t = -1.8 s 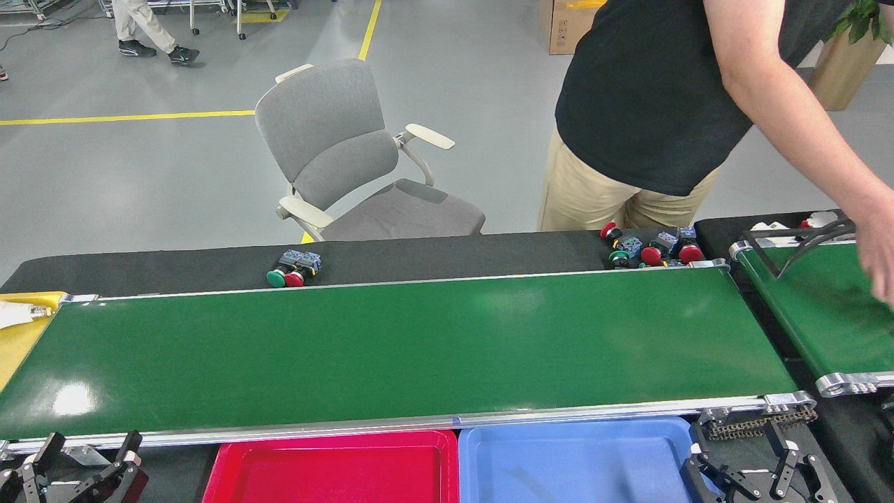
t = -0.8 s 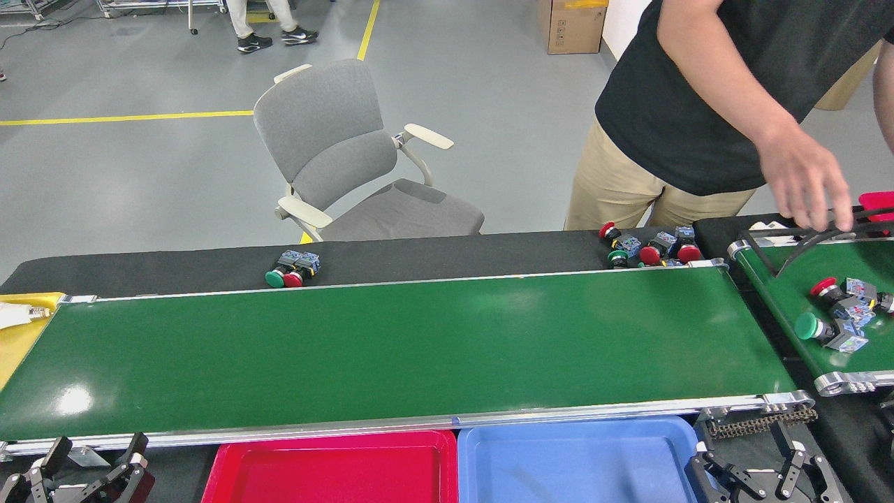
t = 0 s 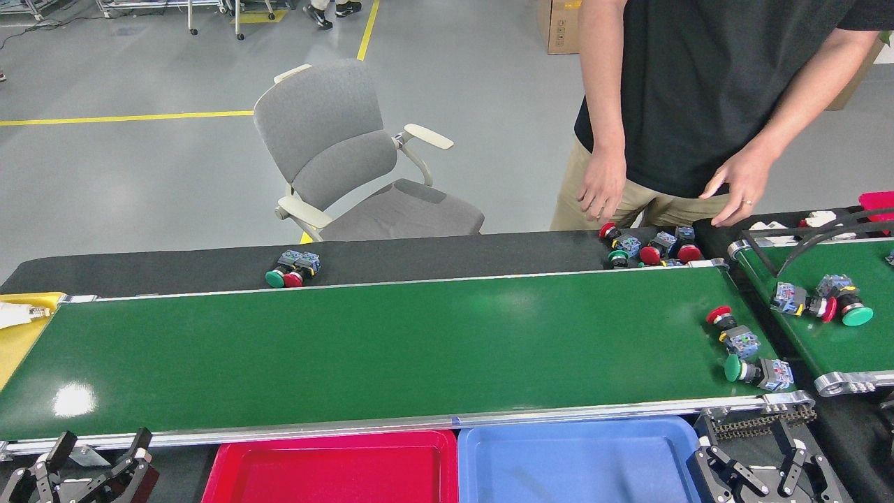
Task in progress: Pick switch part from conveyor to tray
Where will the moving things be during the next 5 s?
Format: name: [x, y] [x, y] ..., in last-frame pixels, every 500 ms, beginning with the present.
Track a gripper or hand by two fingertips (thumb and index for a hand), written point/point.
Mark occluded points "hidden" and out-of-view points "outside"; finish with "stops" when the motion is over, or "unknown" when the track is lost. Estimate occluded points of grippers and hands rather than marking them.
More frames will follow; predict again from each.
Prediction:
green push-button switch: [758, 372] [738, 379] [711, 382] [674, 380] [651, 376] [519, 386] hidden hidden hidden hidden hidden
red push-button switch: [733, 333] [716, 340] [691, 342] [660, 342] [632, 343] [595, 342] [566, 343] [526, 344] [498, 345] [473, 347] [450, 346]
red push-button switch: [805, 302] [768, 347] [740, 351] [707, 347] [674, 343] [633, 342] [605, 344] [564, 344] [535, 345] [510, 347] [480, 348]
green push-button switch: [845, 300] [817, 308] [769, 323] [729, 329] [697, 330] [658, 327] [630, 329] [590, 328] [562, 330] [537, 331] [514, 329]
yellow push-button switch: [891, 258] [885, 270] [859, 278] [833, 284] [808, 291] [765, 293] [730, 302] [686, 301] [660, 302] [638, 305] [617, 308]
red push-button switch: [687, 246] [708, 242] hidden [883, 309] [865, 309] [817, 304] [782, 351] [739, 362] [709, 363] [683, 368] [658, 372]
red push-button switch: [619, 238] [637, 237] [644, 225] hidden hidden [872, 285] [838, 288] [776, 288] [717, 283] [681, 280] [662, 284]
white circuit breaker: [819, 221] [834, 225] [840, 228] [842, 229] [836, 226] hidden hidden [869, 291] [858, 298] [827, 303] [792, 315]
green push-button switch: [285, 268] [295, 265] [299, 264] [300, 264] [298, 264] [288, 267] [290, 267] [391, 242] [646, 183] [812, 226] [849, 297]
red push-button switch: [302, 270] [313, 267] [317, 266] [319, 265] [316, 265] [306, 268] [308, 268] [403, 247] [659, 192] hidden hidden
red push-button switch: [658, 249] [669, 252] [674, 253] [676, 253] [673, 252] [661, 249] [664, 250] [651, 247] [649, 246] [652, 247] [662, 250]
white circuit breaker: [768, 229] [782, 235] [787, 237] [789, 238] [786, 237] [772, 231] [774, 232] [760, 228] [758, 227] [763, 228] [773, 232]
hand on the left: [619, 200]/[608, 221] [651, 237]/[644, 262] [657, 221]/[642, 243] [802, 220]/[791, 242] [733, 209]/[724, 228] [603, 200]/[592, 215] [410, 231]/[372, 233] [425, 236]/[393, 248] [655, 184]/[648, 214] [776, 167]/[786, 199] [719, 195]/[722, 219]
hand on the right: [701, 197]/[714, 224] [694, 224]/[700, 250] outside [828, 228]/[844, 232] [816, 227]/[845, 234] outside [817, 173]/[827, 183] [696, 174]/[697, 184] [720, 163]/[726, 182] [835, 170]/[844, 187] [802, 195]/[810, 214]
robot's left gripper: [82, 437]/[151, 437] [105, 406]/[170, 408] [93, 427]/[160, 428] [80, 431]/[147, 429] [81, 429]/[148, 427] [72, 427]/[139, 426] [72, 429]/[140, 427] [47, 440]/[117, 436] [48, 448]/[117, 444] [49, 443]/[118, 439] [59, 431]/[126, 428]
robot's right gripper: [776, 423]/[705, 422] [785, 418]/[714, 415] [753, 389]/[689, 390] [707, 370]/[649, 374] [641, 367]/[640, 368] [503, 376]/[500, 378] [382, 421]/[342, 483] [603, 388]/[539, 402] [629, 376]/[564, 384] [528, 362]/[473, 379] [491, 336]/[440, 355]

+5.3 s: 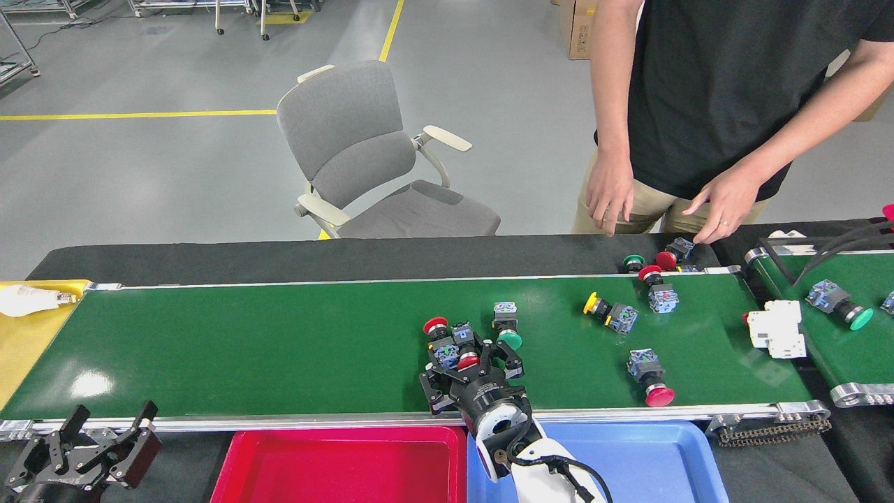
red push-button switch: [441, 342] [376, 401] hidden hidden hidden hidden hidden hidden hidden hidden hidden
red push-button switch: [465, 348] [405, 403] [358, 494] [349, 499] [352, 498] [349, 497] [344, 499] [348, 501] [357, 500] stops
green push-button switch: [507, 326] [473, 327] [442, 328] [403, 330] [376, 331] [342, 334] [305, 338] [326, 449] [320, 479] [302, 468] [297, 469]
yellow push-button switch: [610, 312] [578, 313] [549, 313] [507, 313] [483, 314] [450, 314] [418, 318] [388, 322] [372, 321] [353, 320] [318, 322]
red push-button switch: [650, 377] [614, 377] [581, 379] [538, 377] [510, 379] [476, 380] [414, 442] [393, 467] [402, 468] stops
red push-button switch: [658, 288] [627, 288] [597, 291] [558, 288] [534, 289] [501, 291] [470, 292] [442, 294] [428, 295] [410, 295] [377, 297]
white circuit breaker: [777, 330] [742, 334] [711, 335] [668, 330] [641, 332] [606, 331] [573, 331] [543, 334] [526, 339] [503, 339] [456, 333]
green push-button switch: [838, 305] [784, 317] [744, 329] [702, 324] [675, 327] [640, 326] [605, 324] [576, 327] [561, 332] [538, 333] [490, 331]
red push-button switch: [891, 306] [868, 310] [827, 312] [735, 339] [708, 343] [672, 342] [637, 340] [607, 343] [592, 350] [568, 351] [513, 352]
green push-button switch: [634, 263] [636, 260] [867, 254] [809, 279] [792, 285] [724, 282] [678, 272] [648, 272] [639, 278] [623, 283] [588, 280]
red push-button switch: [676, 253] [708, 204] hidden [884, 296] [859, 304] [812, 303] [736, 325] [696, 335] [683, 345] [664, 350] [625, 348]
white circuit breaker: [788, 238] [784, 236] [784, 236] [764, 229] [873, 215] [880, 289] [837, 292] [799, 295] [770, 316] [735, 334] [695, 331]
green push-button switch: [684, 270] [680, 268] [680, 268] [665, 263] [669, 264] [668, 261] [677, 251] [721, 193] [850, 260] [863, 329] [808, 330]
hand on the left: [629, 218]/[609, 235] [647, 248]/[620, 258] [873, 216]/[841, 258] [666, 190]/[659, 206] [618, 218]/[605, 229] [652, 254]/[641, 264] [661, 250]/[644, 260] [678, 187]/[670, 218] [624, 196]/[617, 215] [585, 204]/[576, 215] [598, 209]/[586, 220]
hand on the right: [684, 212]/[696, 242] [703, 191]/[712, 211] outside [732, 218]/[791, 229] [850, 207]/[880, 211] [800, 180]/[810, 198] [703, 199]/[710, 225] [715, 174]/[732, 194] [774, 197]/[797, 205] [740, 204]/[746, 212] [749, 208]/[757, 215]
robot's left gripper: [92, 411]/[154, 409] [94, 412]/[156, 411] [92, 430]/[156, 431] [203, 393]/[263, 409] [333, 355]/[386, 372] [329, 347]/[380, 358] [310, 339]/[318, 339] [309, 437]/[353, 466] [234, 456]/[291, 477] [199, 397]/[262, 405] [274, 343]/[329, 345]
robot's right gripper: [458, 342]/[449, 346] [412, 387]/[375, 414] [461, 402]/[402, 437] [653, 422]/[587, 421] [543, 385]/[484, 395] [479, 380]/[473, 382] [432, 428]/[375, 465] [583, 405]/[519, 414] [678, 396]/[612, 395] [592, 357]/[535, 366] [531, 352]/[528, 353]

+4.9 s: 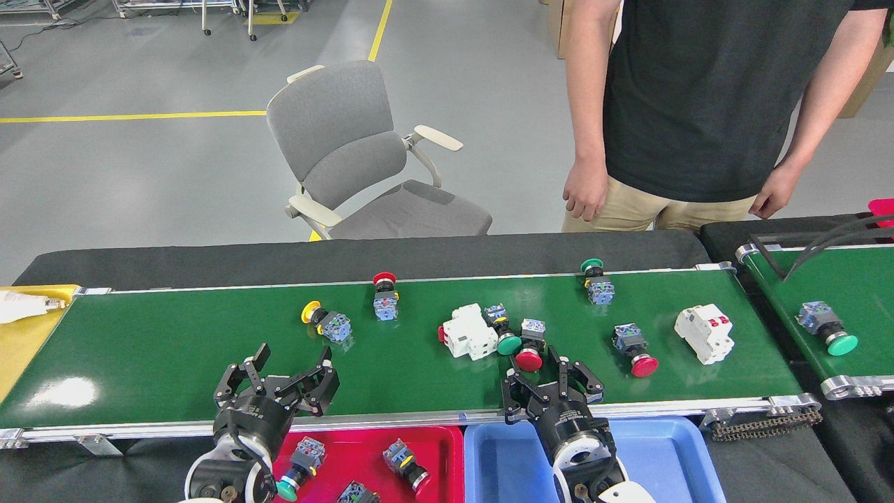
green push-button switch: [300, 468] [283, 476] [277, 479] [269, 484] [288, 475] [305, 464] [307, 463] [301, 465] [284, 472] [277, 477] [279, 478]
yellow push-button switch: [327, 320] [274, 331] [232, 335] [226, 356] [290, 399] [332, 461] [335, 463] [330, 465] [314, 472] [306, 477] [306, 478]
red push-button switch: [407, 465] [389, 469] [386, 467] [380, 469] [400, 467] [422, 467] [423, 464] [417, 465] [408, 461] stops
red push-button switch: [386, 296] [334, 303] [296, 307] [256, 315] [256, 307] [262, 297] [237, 296] [205, 299] [150, 314] [109, 323] [79, 325]
white circuit breaker: [468, 333] [399, 336] [359, 342] [319, 348] [316, 343] [317, 336] [288, 335] [254, 338] [202, 347] [190, 345] [344, 404]
green push-button switch: [501, 328] [433, 347] [417, 367] [377, 372] [368, 370] [365, 366] [334, 365] [299, 367] [263, 367] [242, 368] [214, 369]
red push-button switch: [531, 345] [424, 389] [342, 489] [333, 494] [353, 490] [376, 488] [377, 486] [371, 488] [354, 492] stops
green push-button switch: [596, 281] [546, 278] [508, 279] [472, 282] [472, 284] [476, 286] [448, 286] [417, 288] [368, 292] [332, 296] [304, 300]
red push-button switch: [634, 349] [581, 344] [542, 345] [502, 347] [495, 350] [488, 344] [458, 342] [437, 342] [391, 437] [375, 468] [376, 469]
white circuit breaker: [704, 333] [648, 325] [609, 324] [569, 324] [567, 334] [567, 341] [535, 341] [501, 340] [451, 342] [413, 346] [383, 350]
green push-button switch: [827, 328] [716, 336] [672, 335] [632, 335] [631, 348] [633, 359] [601, 359] [565, 358] [514, 357] [477, 358] [447, 362]
hand on the left: [601, 210]/[588, 221] [585, 208]/[575, 218] [573, 204]/[563, 215] [557, 203]/[548, 213] [589, 206]/[577, 217] [619, 211]/[607, 222] [623, 212]/[609, 223] [613, 210]/[600, 221] [566, 167]/[555, 179] [505, 163]/[497, 174] [462, 171]/[453, 186]
hand on the right: [754, 210]/[761, 217] [724, 199]/[735, 207] [709, 196]/[713, 207] [691, 196]/[695, 204] [726, 207]/[731, 214] [764, 219]/[770, 226] [768, 219]/[774, 228] [755, 218]/[762, 225] [701, 212]/[708, 219] [640, 206]/[645, 216] [578, 184]/[585, 199]
robot's left gripper: [275, 349]/[330, 353] [264, 348]/[317, 346] [225, 341]/[277, 334] [221, 342]/[227, 341] [293, 417]/[339, 454] [226, 415]/[281, 437] [196, 382]/[254, 392] [211, 363]/[265, 370] [200, 364]/[216, 363] [192, 363]/[197, 363] [333, 407]/[339, 411]
robot's right gripper: [534, 352]/[530, 353] [436, 393]/[413, 408] [429, 416]/[374, 463] [616, 395]/[554, 403] [565, 372]/[506, 388] [501, 363]/[446, 382] [484, 342]/[448, 354] [439, 347]/[438, 347] [409, 431]/[354, 480] [595, 411]/[531, 417] [693, 408]/[625, 401]

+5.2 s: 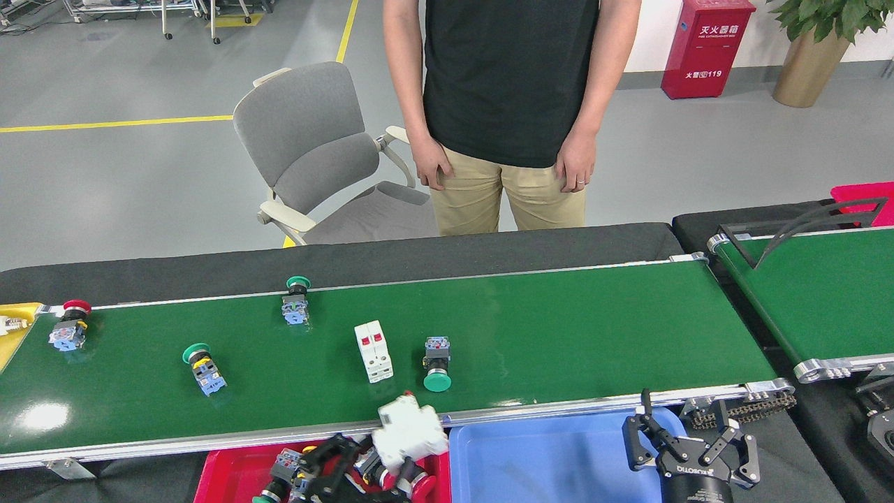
green push-button switch: [279, 478] [278, 480] [281, 480] [276, 481] [265, 485] [244, 496] [260, 487] [272, 484] [274, 485] [266, 488] [258, 492]
yellow push-button switch: [307, 478] [306, 479] [309, 479] [303, 481] [292, 484] [273, 490] [288, 484] [300, 481] [304, 481] [297, 484] [289, 486]
red push-button switch: [408, 467] [407, 467] [409, 468] [405, 469] [395, 471] [375, 475] [390, 472] [398, 471] [398, 471] [390, 472] [383, 474]
red push-button switch: [70, 326] [35, 331] [9, 338] hidden hidden hidden hidden hidden hidden hidden hidden
white circuit breaker: [409, 430] [492, 468] [507, 474] [501, 473] [490, 472] [471, 469] [487, 471] [494, 472] [494, 472] [487, 472] [481, 471]
green push-button switch: [204, 369] [169, 375] [140, 376] [99, 385] [49, 399] [3, 422] [79, 428] [189, 466] [228, 485] [221, 489] [214, 493]
red push-button switch: [349, 496] [348, 497] [350, 497] [345, 499] [334, 500] hidden [329, 500] [337, 499] [337, 499] [328, 500] [320, 502]
green push-button switch: [295, 300] [264, 304] [238, 306] [203, 312] [159, 320] [93, 346] [90, 334] [72, 330] [42, 332] hidden hidden
red push-button switch: [377, 469] [376, 469] [378, 469] [372, 471] [361, 474] [343, 482] [358, 476] [366, 474] [366, 474] [359, 479] [352, 483]
white circuit breaker: [373, 351] [339, 356] [310, 359] [272, 364] [226, 372] [161, 395] [151, 385] [127, 383] [94, 388] [48, 400] [11, 409]
green push-button switch: [437, 363] [403, 367] [374, 371] [336, 376] [292, 383] [231, 401] [220, 396] [194, 395] [161, 399] [113, 412] [70, 424]
hand on the left: [451, 173]/[441, 190] [436, 174]/[430, 188] [448, 177]/[441, 190] [452, 185]/[444, 198] [442, 194]/[435, 205] [415, 191]/[410, 204] [438, 191]/[433, 203] [452, 191]/[446, 203] [456, 194]/[450, 206] [445, 195]/[438, 208] [433, 196]/[426, 208]
hand on the right: [559, 176]/[566, 191] [537, 188]/[542, 205] [555, 198]/[559, 211] [568, 203]/[575, 212] [566, 207]/[575, 214] [531, 208]/[528, 219] [545, 200]/[549, 209] [553, 197]/[564, 203] [567, 209]/[577, 214] [560, 213]/[569, 219] [549, 214]/[557, 219]
robot's left gripper: [402, 445]/[409, 452] [465, 460]/outside [191, 420]/[255, 422] [71, 452]/[140, 444] [28, 416]/[95, 400] outside/[20, 418] [96, 389]/[102, 389] [212, 471]/outside [51, 474]/[122, 470] [24, 433]/[94, 423] outside/[14, 403]
robot's right gripper: [720, 402]/[650, 393] [740, 390]/[672, 389] [727, 389]/[665, 399] [725, 385]/[664, 396] [710, 379]/[650, 391] [677, 370]/[619, 386] [679, 368]/[620, 383] [701, 352]/[639, 367] [700, 351]/[638, 365] [684, 354]/[623, 370] [656, 364]/[598, 381]

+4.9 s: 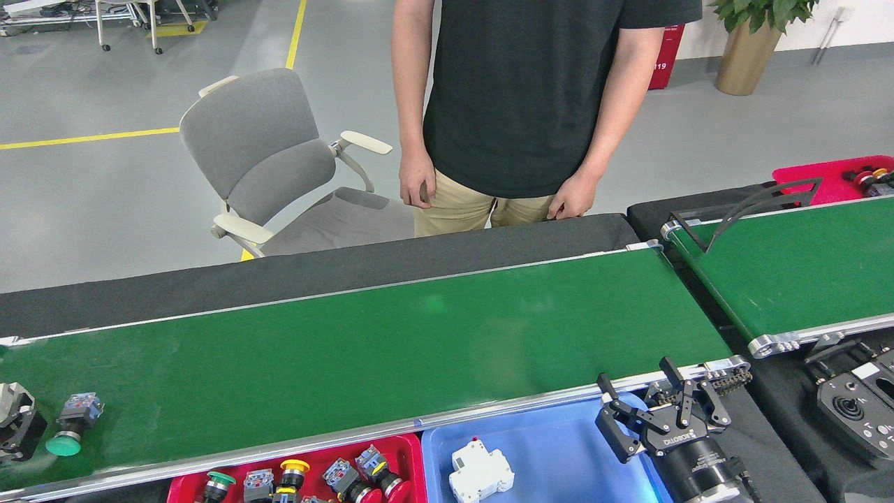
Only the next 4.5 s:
green push-button switch: [258, 492] [258, 492] [264, 490] [265, 490] [266, 490] [271, 488] [273, 487] [272, 488] [271, 488] [282, 483]
yellow push-button switch: [289, 486] [289, 486] [295, 485] [296, 485] [297, 485] [302, 484] [304, 482] [303, 484] [302, 484] [311, 479]
red push-button switch: [383, 474] [383, 474] [387, 472] [388, 472] [389, 472] [394, 472] [396, 472] [395, 472] [394, 473] [405, 471]
white circuit breaker: [481, 471] [481, 471] [485, 471] [486, 471] [488, 471] [492, 472] [494, 472] [493, 472] [493, 472] [503, 474]
green push-button switch: [214, 493] [214, 493] [219, 491] [220, 490] [222, 490] [226, 488] [229, 488] [227, 488] [226, 488] [236, 482]
red push-button switch: [320, 502] [320, 502] [324, 502] [325, 502] [327, 502] [331, 501] [333, 500] [332, 500] [331, 501] [341, 499]
red push-button switch: [352, 483] [352, 483] [357, 482] [359, 482] [360, 482] [363, 481] [366, 481] [364, 481] [363, 482] [373, 478]
white circuit breaker: [11, 411] [11, 403] [148, 363] [429, 443] hidden hidden hidden hidden hidden hidden
green push-button switch: [74, 423] [58, 426] hidden [67, 428] [39, 431] [14, 427] hidden hidden hidden hidden
hand on the left: [433, 196]/[426, 208] [432, 196]/[426, 208] [440, 193]/[434, 207] [441, 193]/[436, 207] [440, 193]/[435, 207] [443, 191]/[436, 204] [445, 191]/[438, 204] [429, 195]/[423, 207] [371, 208]/[367, 219] [239, 224]/[221, 238]
hand on the right: [549, 214]/[557, 219] [548, 214]/[556, 219] [556, 214]/[564, 219] [556, 214]/[564, 219] [556, 214]/[564, 219] [559, 215]/[567, 220] [561, 216]/[570, 222] [554, 217]/[563, 222] [544, 215]/[552, 221] [527, 196]/[535, 200]
robot's left gripper: outside/[31, 400] [9, 407]/[13, 405] [176, 363]/[180, 364] [460, 441]/[469, 449] [489, 463]/outside [75, 434]/[144, 425] [20, 487]/[90, 478] [18, 482]/[87, 474] [19, 474]/[89, 469] [91, 455]/[157, 459]
robot's right gripper: [663, 361]/[604, 378] [653, 364]/[595, 382] [670, 359]/[610, 375] [706, 360]/[644, 370] [706, 363]/[643, 373] [707, 374]/[645, 384] [708, 373]/[645, 383] [708, 368]/[645, 379] [711, 373]/[648, 383] [717, 383]/[654, 392]

